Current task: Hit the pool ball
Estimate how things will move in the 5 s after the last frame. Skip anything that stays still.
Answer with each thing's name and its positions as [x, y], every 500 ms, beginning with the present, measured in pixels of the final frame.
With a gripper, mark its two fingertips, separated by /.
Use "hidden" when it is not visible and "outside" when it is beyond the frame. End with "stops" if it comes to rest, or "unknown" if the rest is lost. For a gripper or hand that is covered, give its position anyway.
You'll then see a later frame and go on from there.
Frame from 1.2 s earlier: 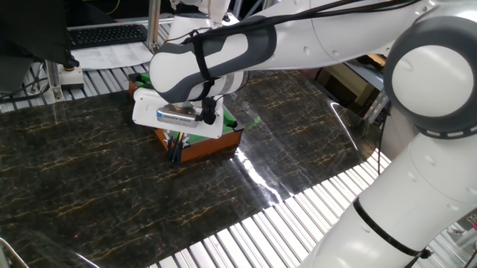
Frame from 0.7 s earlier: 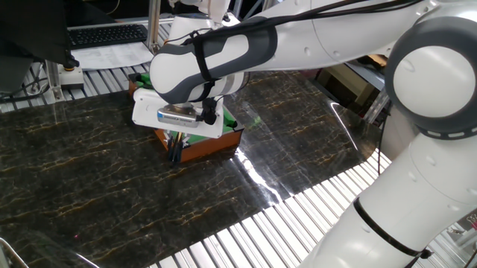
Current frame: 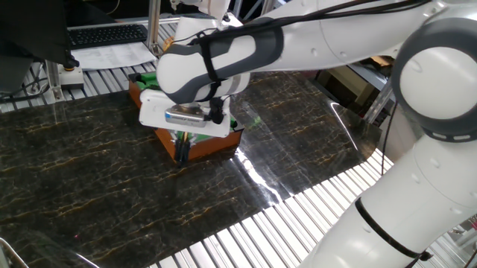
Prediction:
small wooden cue stick: [186, 134] [196, 134] [206, 137] [209, 138] [209, 138] [209, 138] [208, 136] [206, 129] [202, 124] [200, 125] [196, 121]
gripper: [180, 160]/[175, 159] [197, 161]/[192, 161] [207, 163]/[202, 163] [211, 165]/[206, 164] [211, 165]/[206, 165] [211, 165]/[206, 165] [210, 162]/[206, 162] [210, 156]/[205, 156] [205, 151]/[201, 151] [205, 152]/[201, 152] [203, 145]/[199, 145]

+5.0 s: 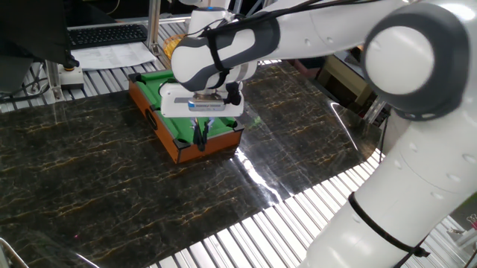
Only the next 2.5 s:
gripper: [203, 144]/[198, 144] [195, 137]/[191, 137] [193, 136]/[189, 137] [196, 137]/[192, 137] stops

